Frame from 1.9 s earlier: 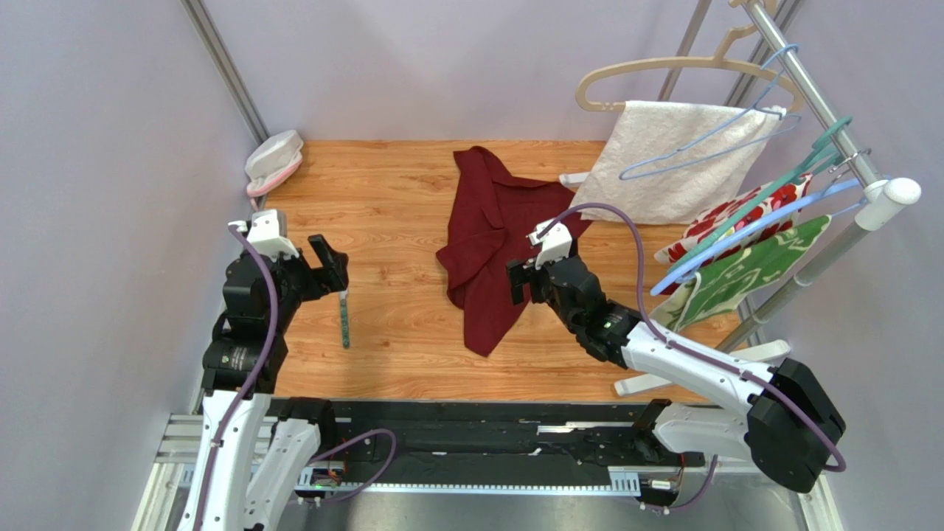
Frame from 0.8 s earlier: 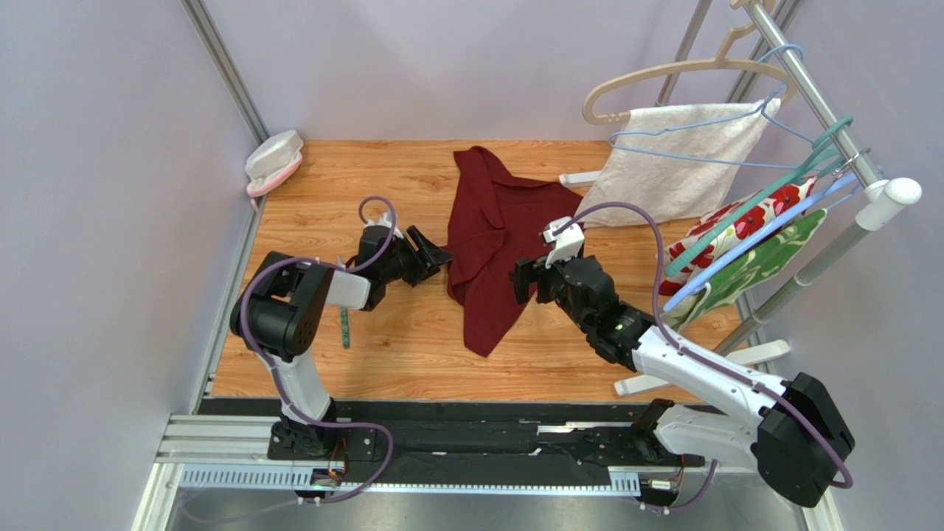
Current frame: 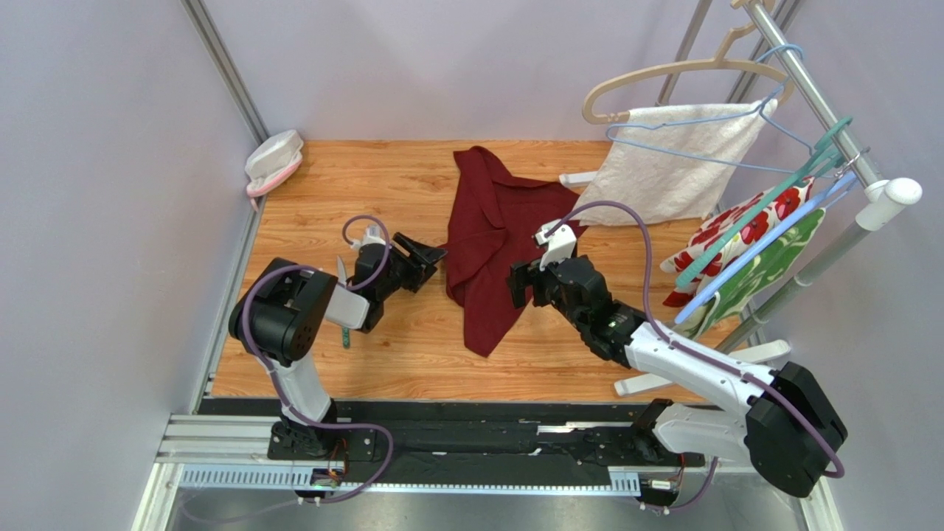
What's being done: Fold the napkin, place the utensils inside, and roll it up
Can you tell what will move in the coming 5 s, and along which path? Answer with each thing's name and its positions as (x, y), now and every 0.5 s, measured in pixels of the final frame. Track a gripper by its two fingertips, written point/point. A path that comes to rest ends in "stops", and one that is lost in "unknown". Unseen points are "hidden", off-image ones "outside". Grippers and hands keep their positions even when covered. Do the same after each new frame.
dark red napkin: (499, 239) (499, 239) (485, 237) (473, 236) (460, 241) (457, 247) (438, 266) (430, 274) stops
left gripper: (445, 255)/(409, 235) (451, 252)/(448, 248) (399, 219)/(396, 213) (371, 221)/(367, 214) (347, 210)/(344, 203) (334, 204)/(331, 196) (310, 223)/(307, 217) (328, 213)/(304, 178) (412, 234)/(384, 200) (458, 271)/(433, 237) (465, 293)/(439, 258)
right gripper: (519, 307)/(513, 268) (519, 308)/(513, 270) (510, 307)/(504, 269) (469, 309)/(462, 270) (460, 312)/(454, 271) (471, 320)/(463, 280) (450, 365)/(434, 325) (453, 281)/(439, 237) (470, 230)/(459, 192) (481, 208)/(473, 168) (484, 194)/(481, 154)

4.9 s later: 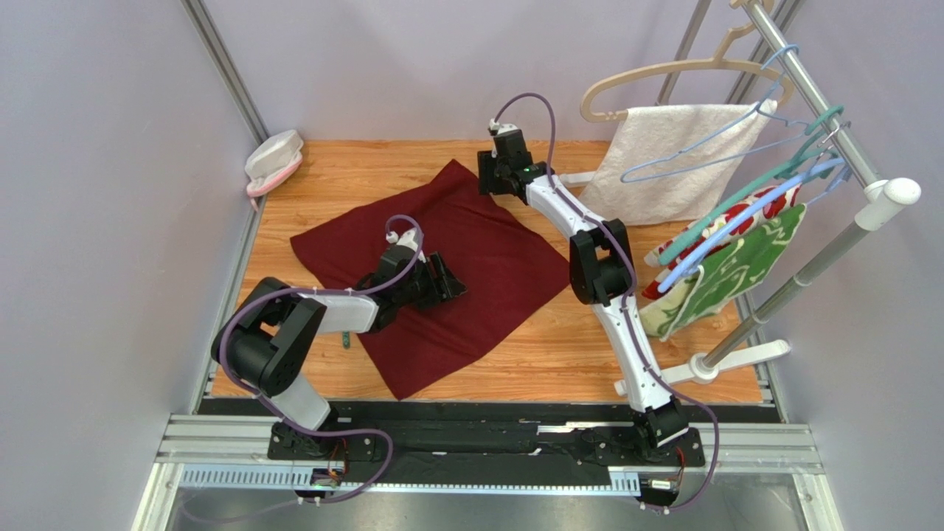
dark red napkin: (435, 276) (438, 287) (440, 292) (447, 291) (453, 289) (453, 288) (453, 287) (457, 279) (464, 262) stops
left gripper: (465, 291)/(440, 257) (464, 307)/(436, 271) (447, 271)/(416, 236) (431, 244)/(400, 210) (436, 247)/(408, 212) (444, 246)/(420, 208) (439, 247)/(416, 210) (437, 259)/(414, 221) (437, 236)/(415, 199) (350, 233)/(320, 194) (314, 244)/(281, 204)
right gripper: (484, 193)/(481, 153) (484, 204)/(480, 163) (468, 218)/(468, 176) (477, 229)/(480, 186) (490, 226)/(496, 184) (484, 227)/(490, 185) (470, 258)/(477, 213) (468, 270)/(479, 224) (478, 259)/(485, 213) (444, 339)/(424, 307) (413, 390)/(387, 369)

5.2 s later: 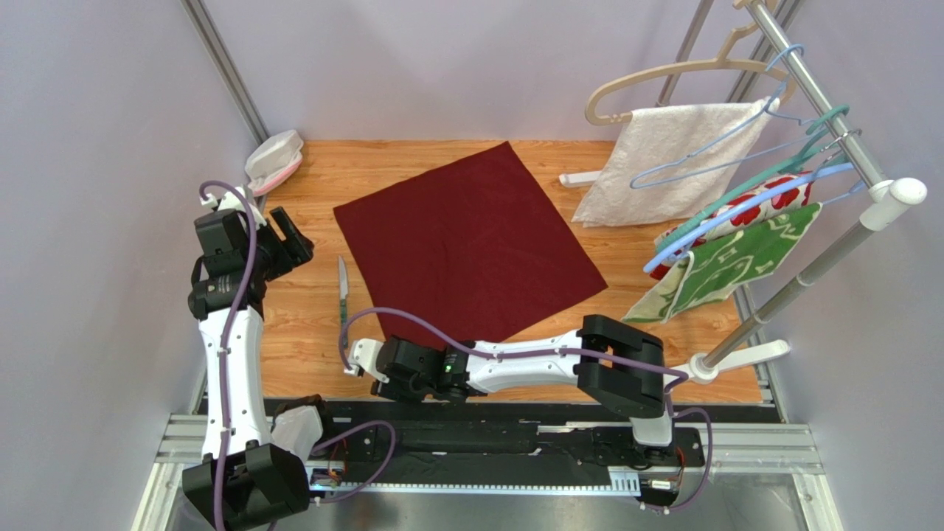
dark red napkin: (465, 260) (465, 260) (465, 260) (460, 268) (462, 270) (467, 254) (472, 240) (475, 232) stops
right gripper: (404, 400)/(381, 382) (401, 398)/(381, 383) (398, 395)/(382, 383) (385, 391)/(381, 385) (389, 331)/(386, 325) (437, 236)/(434, 232) (452, 191)/(457, 188) (463, 176)/(468, 173) (466, 173)/(472, 170) (477, 163)/(484, 160) (461, 165)/(509, 151)

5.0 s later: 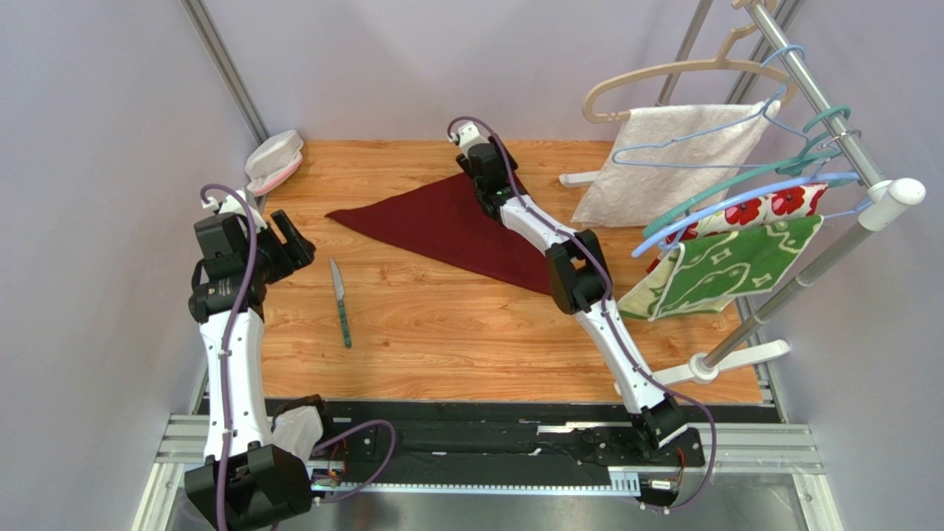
green-handled knife: (341, 304) (341, 304) (341, 304) (341, 304) hidden hidden hidden hidden hidden (470, 245) (468, 242)
left gripper: (314, 252)/(282, 211) (314, 252)/(282, 211) (301, 258)/(270, 214) (296, 263)/(263, 217) (298, 265)/(263, 219) (300, 265)/(265, 219) (303, 264)/(267, 218) stops
right gripper: (462, 165)/(509, 152) (450, 168)/(503, 142) (379, 272)/(375, 230) (354, 326)/(340, 288) (344, 331)/(333, 309) (390, 327)/(382, 315) (423, 330)/(416, 321) (427, 329)/(420, 321) (445, 324)/(439, 316) (485, 261)/(490, 255) (482, 254)/(487, 247)

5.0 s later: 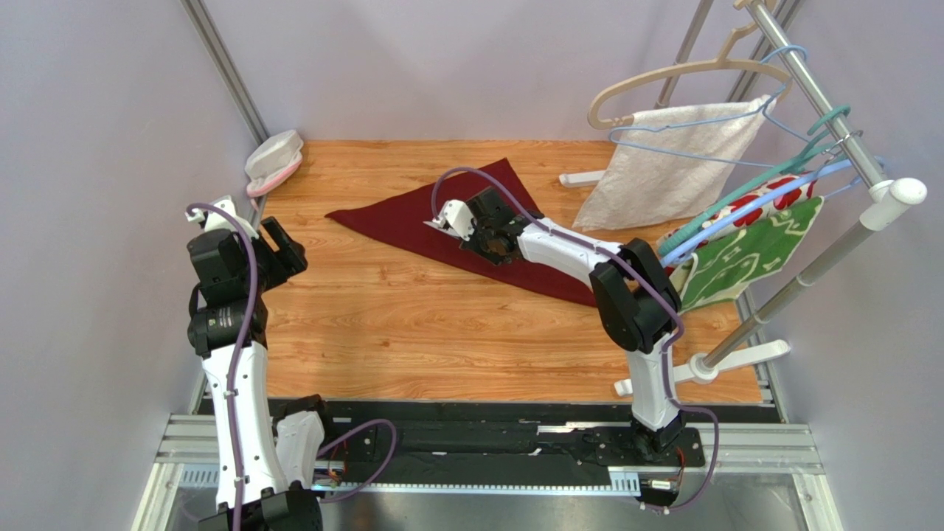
right gripper: (482, 254)/(487, 246) (485, 258)/(490, 251) (485, 258)/(495, 246) (494, 263)/(504, 241) (534, 290)/(530, 256) (582, 305)/(579, 271) (588, 303)/(592, 276) (588, 302)/(593, 284) (588, 302)/(592, 292) (585, 299)/(588, 294) (555, 275)/(558, 270)

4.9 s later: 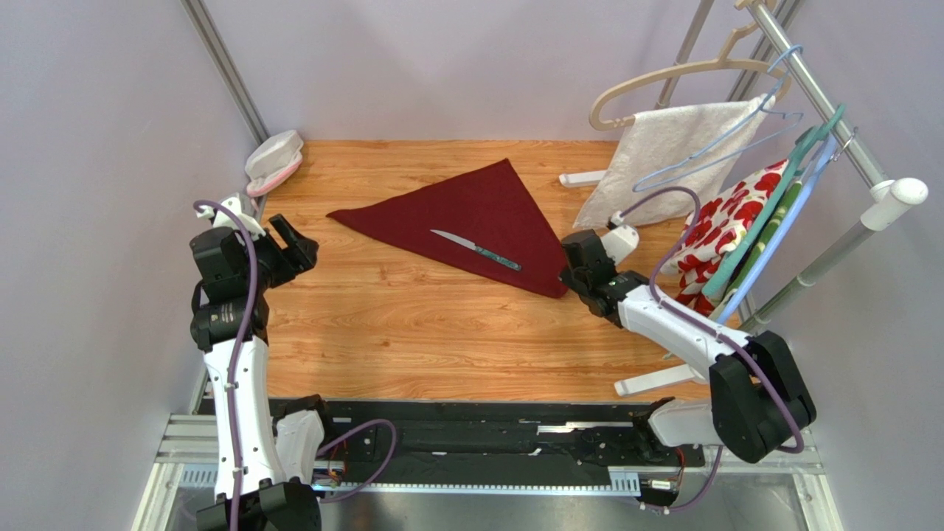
dark red napkin: (475, 227) (467, 224) (460, 221) (456, 220) stops
left gripper: (317, 255)/(280, 215) (318, 254)/(280, 215) (319, 254)/(281, 215) (321, 252)/(282, 215) (322, 251)/(285, 214) (329, 252)/(289, 227) (336, 219)/(306, 198) (338, 217)/(314, 201) (339, 216)/(323, 206) (337, 221)/(334, 216) (330, 230)/(327, 224)
right gripper: (562, 279)/(565, 273) (503, 250)/(506, 244) (464, 237)/(467, 231) (447, 237)/(450, 232) (423, 243)/(433, 204) (454, 241)/(473, 198) (467, 254)/(485, 209) (474, 251)/(493, 204) (475, 251)/(494, 204) stops

